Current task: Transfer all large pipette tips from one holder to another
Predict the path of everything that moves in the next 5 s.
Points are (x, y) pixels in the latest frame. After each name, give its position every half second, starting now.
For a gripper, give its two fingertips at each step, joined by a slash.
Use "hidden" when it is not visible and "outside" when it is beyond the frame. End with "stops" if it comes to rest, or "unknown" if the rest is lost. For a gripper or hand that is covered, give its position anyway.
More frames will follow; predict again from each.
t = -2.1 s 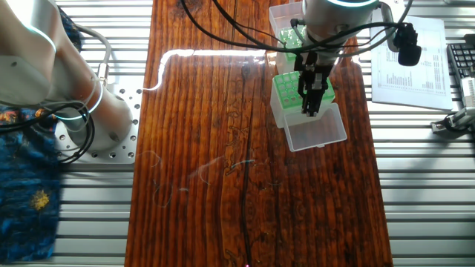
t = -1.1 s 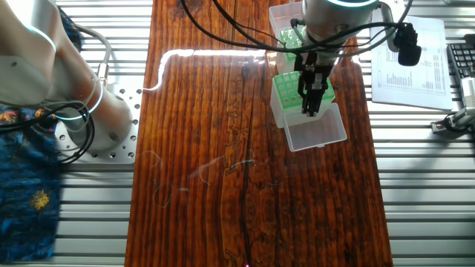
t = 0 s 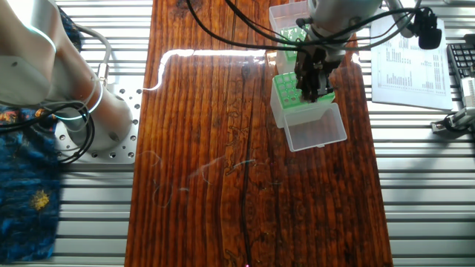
gripper: (299, 86)/(304, 101) (301, 93)/(301, 93) (302, 93)/(302, 93) (306, 88)/(306, 88) (315, 69)/(315, 69) (321, 50)/(321, 50) (321, 47)/(321, 47) stops

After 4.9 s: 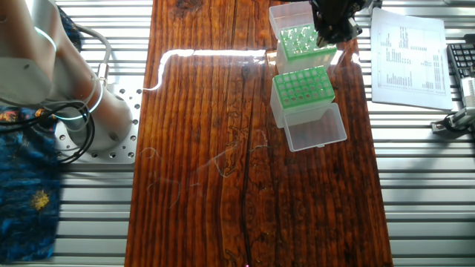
gripper: (320, 46)/(320, 46) (319, 46)/(319, 46) (319, 46)/(319, 46) (316, 44)/(316, 44) (314, 45)/(314, 46) (309, 47)/(315, 49) (312, 48)/(312, 48) (312, 48)/(312, 48) (312, 48)/(312, 48) (310, 48)/(314, 48) (301, 40)/(309, 42)

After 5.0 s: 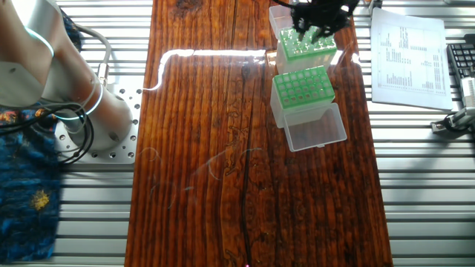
gripper: (301, 40)/(309, 42) (290, 47)/(298, 48) (291, 51)/(299, 51) (290, 48)/(298, 48) (290, 50)/(298, 51) stops

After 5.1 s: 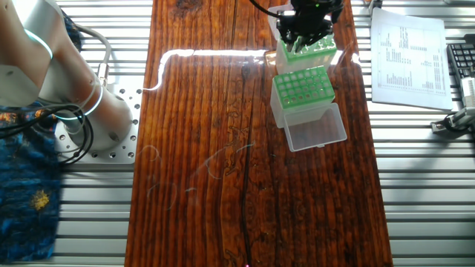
large translucent pipette tip: (289, 59) (289, 54) (288, 50) (287, 46) (287, 42) (286, 37) (285, 32) (284, 27) (283, 22) stops
gripper: (291, 50)/(294, 51) (291, 47)/(294, 47) (290, 43)/(293, 44) (289, 40)/(293, 40) (288, 34)/(292, 35) (286, 28)/(290, 29) (285, 23)/(289, 23) (284, 16)/(288, 17) (283, 9)/(287, 10) stops

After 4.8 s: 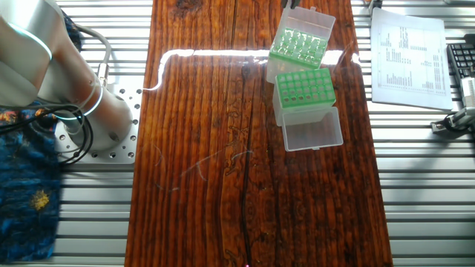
large translucent pipette tip: (284, 20) (286, 24) (304, 30) (309, 37) (308, 49) (306, 60) (304, 68) (301, 71) (298, 70) stops
gripper: (284, 7)/(289, 7) (294, 15)/(298, 16) (304, 22)/(308, 22) (306, 35)/(310, 36) (304, 45)/(309, 45) (309, 56)/(314, 57) (301, 61)/(305, 61) (299, 62)/(303, 62) stops

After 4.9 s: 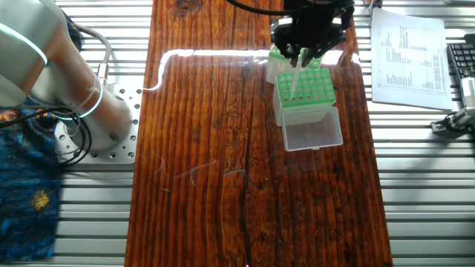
large translucent pipette tip: (297, 71) (298, 72) (297, 74) (296, 74) (294, 71) (293, 69) (292, 70) (292, 71) (288, 91) (284, 106) (284, 106)
gripper: (295, 62)/(300, 62) (295, 63)/(300, 63) (294, 64)/(299, 64) (293, 62)/(298, 62) (292, 59)/(297, 59) (292, 58)/(297, 58) (291, 59)/(295, 59) (291, 60)/(295, 60) (289, 64)/(293, 64) (286, 64)/(296, 64) (286, 55)/(296, 56)

